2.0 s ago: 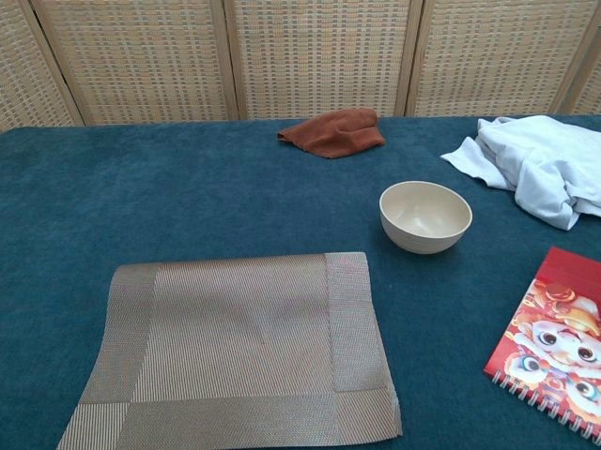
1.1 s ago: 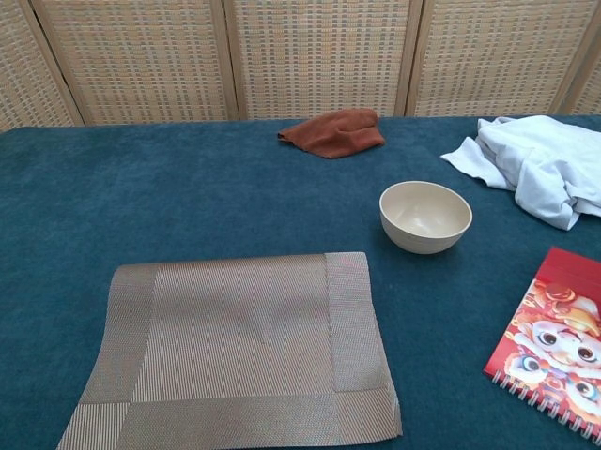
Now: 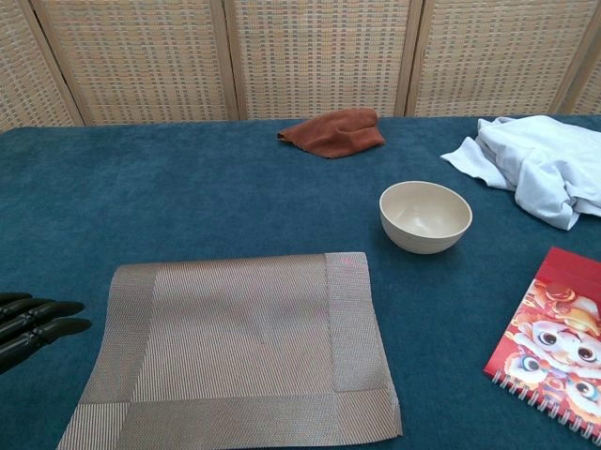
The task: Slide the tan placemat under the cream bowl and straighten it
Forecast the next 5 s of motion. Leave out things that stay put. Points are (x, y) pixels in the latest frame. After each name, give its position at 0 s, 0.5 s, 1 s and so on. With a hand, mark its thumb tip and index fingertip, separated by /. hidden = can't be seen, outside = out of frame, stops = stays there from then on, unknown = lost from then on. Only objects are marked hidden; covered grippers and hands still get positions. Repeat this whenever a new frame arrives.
tan woven placemat: (239, 351) (239, 351) (242, 349) (243, 347) (241, 349) (241, 349) (242, 349) (243, 347) (245, 337) (247, 303) (245, 297)
left robot hand: (0, 448)/(91, 324) (42, 448)/(129, 339) (78, 445)/(158, 340) (81, 440)/(155, 336) (76, 444)/(144, 346) (85, 431)/(126, 386) (88, 417)/(97, 402) (103, 363)/(108, 351) (151, 249)/(148, 243) (179, 170)/(179, 162) (179, 141)/(197, 85)

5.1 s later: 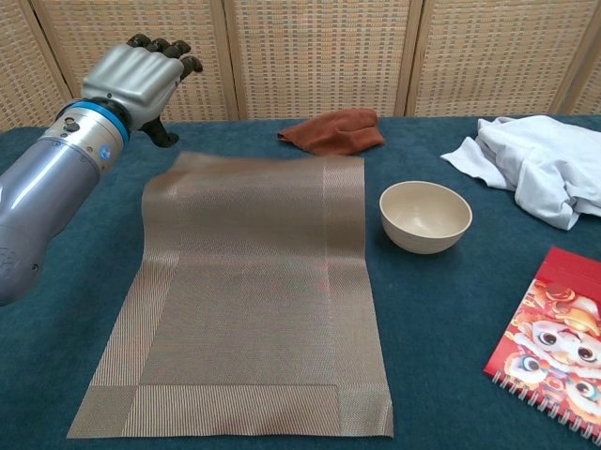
left robot hand: (177, 138)/(200, 70) (135, 148)/(155, 61) (18, 194)/(46, 85) outside outside outside outside outside outside outside outside
right robot hand: outside outside outside (585, 389)/(545, 290) (508, 446)/(437, 353) (451, 448)/(364, 364) (423, 438)/(351, 342) (386, 416)/(345, 340) (366, 415)/(355, 378) (368, 403)/(365, 384) (368, 397)/(369, 380)

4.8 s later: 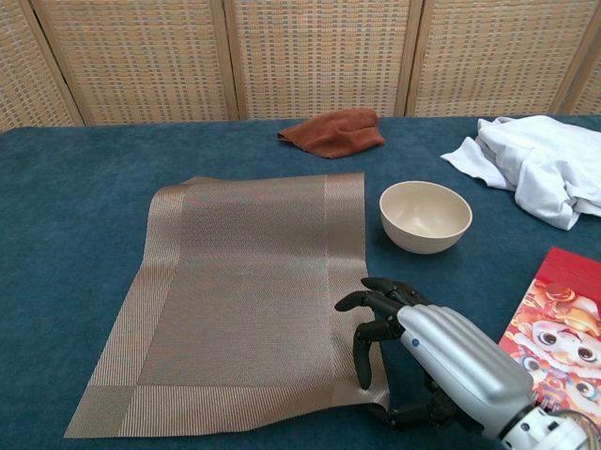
tan woven placemat: (244, 304) (248, 296) (269, 271) (326, 219) (350, 213) (396, 229) (421, 247) (433, 265) (450, 295) (458, 308) (458, 308)
cream bowl: (425, 217) (425, 217) (425, 217) (443, 211) (451, 208) hidden (496, 204) stops
left robot hand: outside outside outside outside outside outside outside outside outside (112, 251)/(161, 143) (171, 262)/(224, 172)
right robot hand: (366, 406)/(365, 389) (371, 382)/(375, 367) (412, 257)/(426, 252) (467, 184)/(481, 174) (495, 175)/(509, 166) (555, 154)/(572, 145) outside outside outside outside outside

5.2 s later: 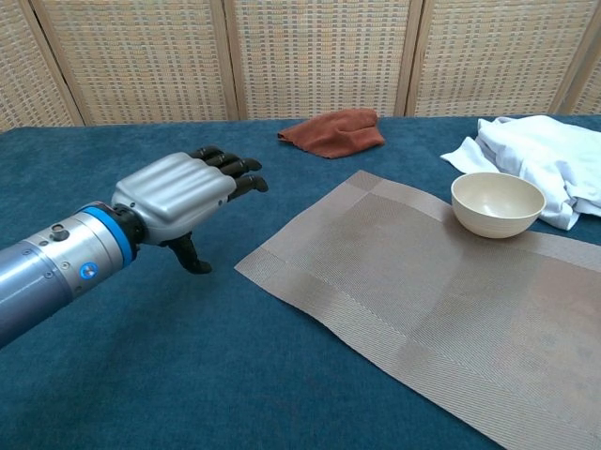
tan woven placemat: (458, 308) (458, 308) (458, 308) (459, 308) (458, 308) (448, 308) (392, 311) (357, 321) (353, 335) (351, 342) (347, 345)
cream bowl: (498, 204) (498, 204) (498, 204) (498, 204) (495, 204) (482, 204) (418, 203) (373, 206) (352, 211) (341, 217) (337, 218)
left robot hand: (210, 269)/(266, 190) (228, 280)/(281, 217) (239, 277)/(288, 220) (254, 271)/(289, 232) (258, 252)/(277, 241) (249, 241)/(255, 241) (180, 246)/(187, 249) (138, 296)/(145, 300) (131, 357)/(139, 362) (127, 393)/(137, 397) (99, 394)/(160, 336)

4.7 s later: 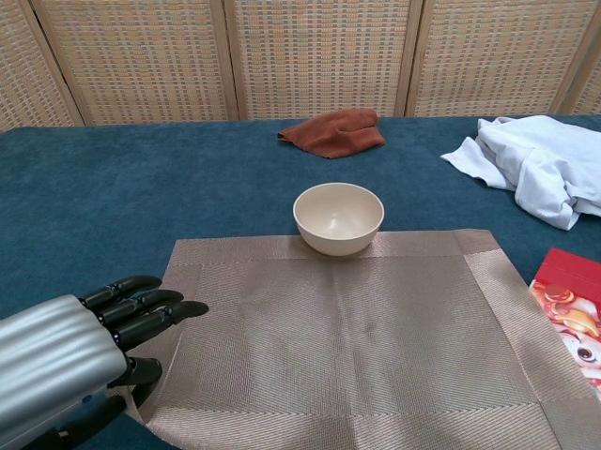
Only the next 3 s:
cream bowl: (338, 218) (337, 218) (337, 218) (337, 218) (338, 218) (333, 212) (322, 273)
left robot hand: (124, 401)/(134, 405) (82, 389)/(177, 291) (177, 280)/(237, 204) (284, 251)/(316, 206) (324, 253)/(331, 237) (306, 252)/(308, 242) (276, 305)/(288, 290)

